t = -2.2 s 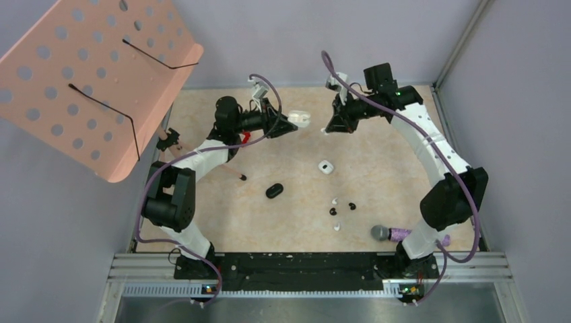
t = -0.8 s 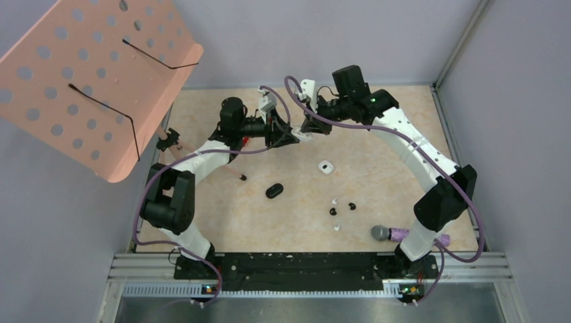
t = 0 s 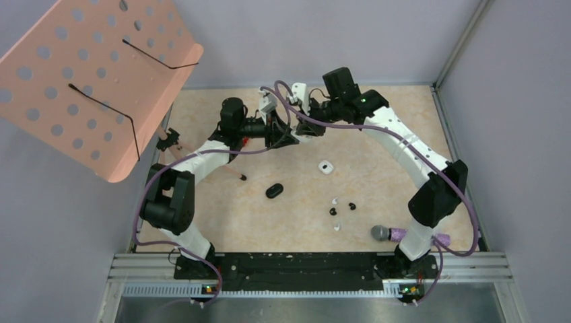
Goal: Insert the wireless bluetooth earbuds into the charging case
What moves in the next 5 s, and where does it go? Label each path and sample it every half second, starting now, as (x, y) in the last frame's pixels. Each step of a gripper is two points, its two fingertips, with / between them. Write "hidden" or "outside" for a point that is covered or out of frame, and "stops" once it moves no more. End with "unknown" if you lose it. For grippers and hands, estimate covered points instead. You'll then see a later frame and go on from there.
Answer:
white charging case: (302, 136) (302, 135) (301, 133) (303, 128) (301, 135) (299, 143) (298, 148) stops
black charging case: (274, 190) (274, 190) (274, 190) (274, 190) (274, 190) (274, 190) (274, 190) (274, 190) (275, 190) (280, 192) (287, 194)
robot's left gripper: (299, 136)/(299, 141) (299, 136)/(300, 141) (298, 134)/(300, 138) (299, 130)/(301, 133) (296, 146)/(300, 145) (294, 153)/(303, 152) (266, 139)/(286, 144) (252, 169)/(271, 179) (258, 190)/(270, 201) (274, 197)/(281, 208) (283, 194)/(286, 207)
robot's right gripper: (296, 133)/(296, 131) (309, 133)/(311, 118) (307, 143)/(307, 127) (316, 143)/(319, 127) (332, 141)/(341, 131) (333, 142)/(342, 133) (320, 151)/(327, 138) (296, 172)/(300, 161) (312, 148)/(320, 138) (321, 152)/(330, 142) (324, 165)/(333, 155)

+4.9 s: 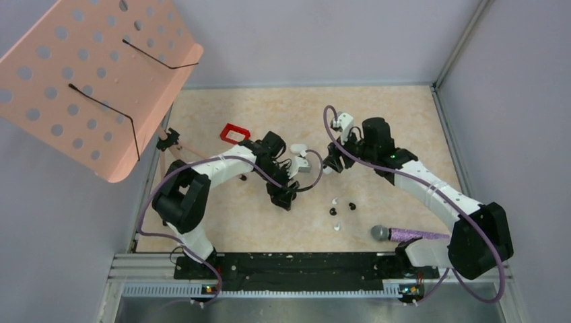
black charging case: (287, 194) (287, 194) (286, 194) (286, 194) (295, 176) (306, 154) (305, 142) (302, 138) (301, 136) stops
robot's left gripper: (286, 196)/(289, 209) (257, 175)/(272, 183) (244, 180)/(263, 178) (243, 181)/(261, 177) (249, 177)/(264, 174) (290, 139)/(296, 152) (297, 134)/(301, 144) (301, 133)/(303, 140) (303, 134)/(304, 139) stops
robot's right gripper: (324, 160)/(333, 150) (306, 190)/(310, 177) (288, 201)/(293, 183) (290, 201)/(294, 188) (301, 189)/(303, 180) (316, 155)/(319, 145) (313, 146)/(316, 136) (308, 144)/(311, 134) (307, 141)/(310, 131) (305, 138)/(309, 128) (305, 143)/(312, 124)

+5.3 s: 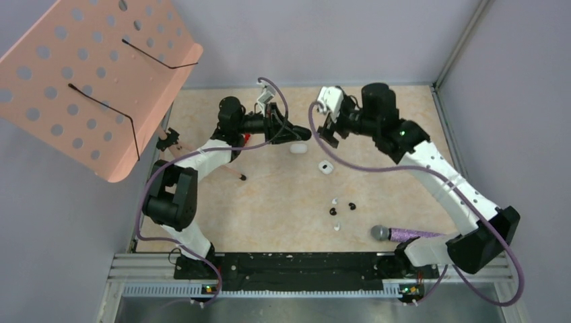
robot's right gripper: (315, 133)/(324, 108) (309, 145)/(312, 133) (311, 141)/(312, 137) (312, 139)/(313, 135) (312, 139)/(313, 135) (311, 136)/(312, 132) (311, 136)/(313, 132) (309, 128)/(314, 121) (321, 116)/(327, 110) (318, 136)/(323, 125) (311, 135)/(316, 126)

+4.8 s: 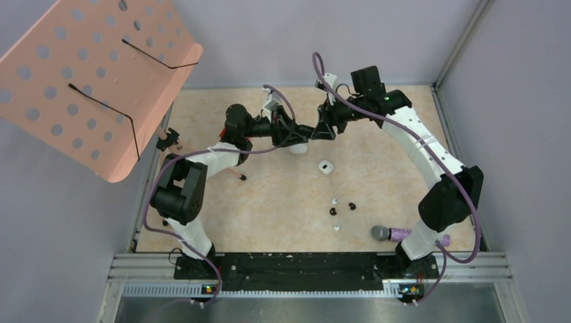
black charging case: (306, 132) (307, 132) (308, 129) (301, 124) (295, 124) (290, 121) (286, 119) (285, 117) (284, 117) (284, 118) (289, 123)
black earbud: (352, 206) (352, 206) (352, 206) (352, 206) (352, 206) (352, 206) (352, 206) (352, 206) (351, 207) (349, 201) (343, 156)
robot's left gripper: (309, 134)/(308, 139) (309, 135)/(309, 140) (310, 134)/(310, 138) (302, 130)/(303, 133) (296, 130)/(297, 132) (291, 127)/(292, 129) (287, 126)/(289, 128) (287, 124)/(289, 126) (286, 123)/(287, 125) (286, 124)/(287, 125) (289, 128)/(290, 130)
robot's right gripper: (311, 137)/(316, 127) (312, 128)/(318, 120) (312, 123)/(318, 115) (337, 159)/(340, 152) (354, 191)/(356, 189) (350, 199)/(353, 198) (354, 202)/(356, 202) (353, 204)/(359, 202) (352, 204)/(356, 203) (350, 203)/(351, 203) (346, 158)/(347, 157)

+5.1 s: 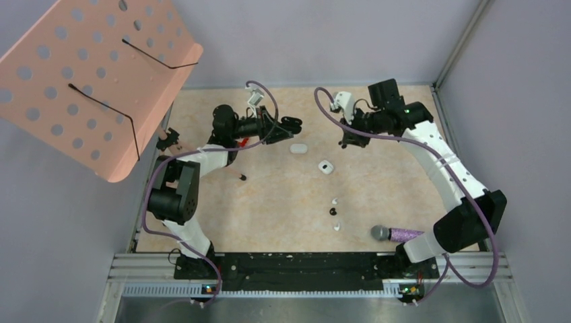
black charging case: (291, 125) (295, 131) (294, 139) (294, 138) (294, 137) (293, 137) (290, 133) (287, 131) (279, 130) (273, 129) (271, 129)
black earbud: (342, 144) (303, 129) (295, 132) hidden hidden hidden hidden hidden hidden hidden hidden
robot's left gripper: (292, 132)/(293, 134) (296, 137)/(297, 141) (294, 143)/(294, 148) (294, 144)/(294, 148) (295, 142)/(295, 147) (295, 142)/(294, 147) (292, 137)/(292, 141) (288, 136)/(289, 140) (279, 134)/(281, 136) (273, 136)/(275, 138) (273, 136)/(275, 138)
robot's right gripper: (342, 141)/(343, 141) (307, 123)/(307, 123) (295, 129)/(295, 128) (292, 132)/(292, 132) (288, 132)/(288, 132) (286, 134)/(286, 133) (303, 133)/(303, 128) (337, 187)/(337, 185) (335, 208)/(335, 208) (327, 207)/(325, 205) (331, 212)/(327, 209)

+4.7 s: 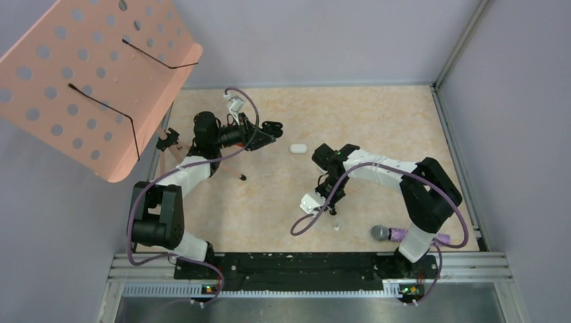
black charging case: (272, 129) (271, 130) (271, 130) (271, 130) (271, 130) (272, 130) (280, 131) (298, 134) stops
black earbud: (333, 211) (333, 211) (333, 211) (333, 212) (333, 213) (332, 199) (321, 144) (308, 131) (306, 135) stops
robot's left gripper: (273, 136)/(275, 138) (272, 136)/(274, 139) (272, 136)/(274, 139) (272, 136)/(274, 138) (272, 136)/(274, 139) (272, 136)/(274, 139) (282, 138)/(283, 141) (299, 140)/(299, 145) stops
robot's right gripper: (327, 207)/(325, 205) (331, 212)/(328, 210) (332, 212)/(328, 210) (332, 212)/(329, 210) (335, 212)/(333, 211) (339, 213)/(338, 212) (324, 139)/(324, 138) (308, 128)/(308, 128) (304, 132)/(304, 131) (306, 137)/(306, 136) (304, 138)/(304, 136)

